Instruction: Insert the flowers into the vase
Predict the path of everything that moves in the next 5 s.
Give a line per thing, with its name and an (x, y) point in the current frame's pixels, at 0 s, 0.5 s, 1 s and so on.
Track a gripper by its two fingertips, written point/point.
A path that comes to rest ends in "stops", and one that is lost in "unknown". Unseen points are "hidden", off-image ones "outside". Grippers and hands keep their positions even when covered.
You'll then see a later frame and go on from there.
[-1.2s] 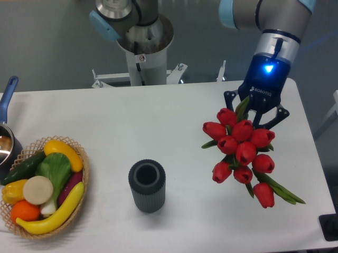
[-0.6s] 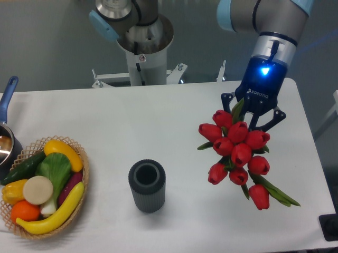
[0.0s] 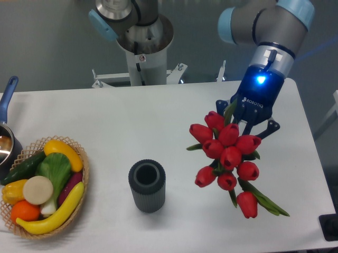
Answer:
red tulip bouquet: (229, 157) (198, 137) (163, 120) (145, 117) (142, 128) (141, 140) (145, 151) (148, 160) (146, 166) (145, 170) (144, 172)
gripper: (232, 158)/(222, 154) (202, 150)/(193, 143) (159, 136)/(151, 129) (146, 139)/(139, 132) (141, 148)/(134, 140) (145, 156)/(138, 148) (145, 162)/(139, 154) (152, 171)/(146, 163) (155, 178)/(146, 168) (159, 180)/(145, 165) (170, 181)/(147, 156)

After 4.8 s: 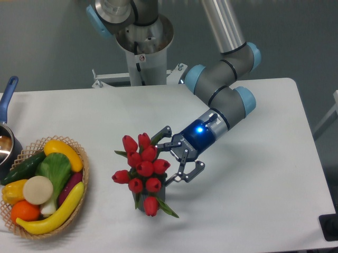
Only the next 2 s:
gripper: (167, 183)/(146, 158) (181, 169)/(156, 146) (234, 132)/(201, 119) (283, 103)/(243, 98) (294, 92)/(256, 87)

